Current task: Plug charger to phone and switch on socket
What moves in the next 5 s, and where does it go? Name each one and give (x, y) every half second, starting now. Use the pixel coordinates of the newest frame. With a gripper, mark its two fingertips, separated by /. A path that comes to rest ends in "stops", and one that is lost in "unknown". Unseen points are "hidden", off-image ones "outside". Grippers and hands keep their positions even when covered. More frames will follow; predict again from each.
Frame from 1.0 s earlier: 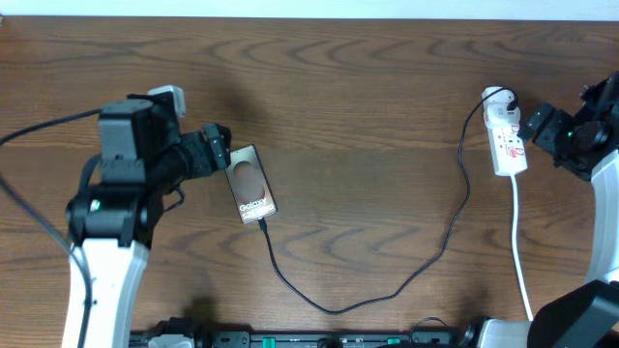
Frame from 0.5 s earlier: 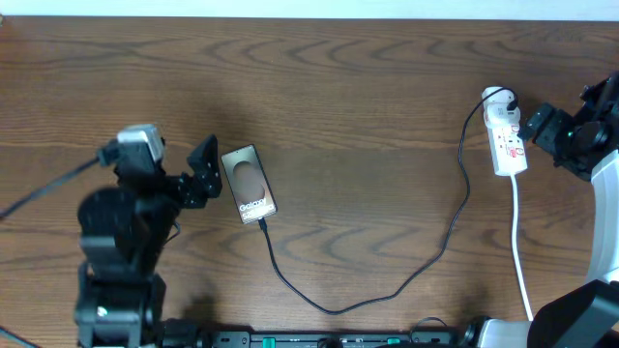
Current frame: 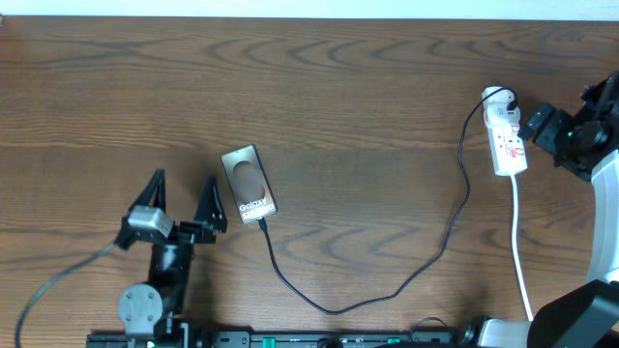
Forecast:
robot's left gripper: (165, 172)/(212, 178) (159, 193)/(203, 188) (150, 203)/(192, 193) stops
robot's right gripper: (525, 125)/(568, 154) (525, 125)/(568, 154) (525, 125)/(568, 154) (525, 125)/(568, 154) (525, 125)/(568, 154) (525, 125)/(568, 154) (518, 119)/(562, 145) (480, 153)/(527, 168) (463, 198)/(507, 210) (460, 197)/(510, 203) (459, 196)/(512, 199)

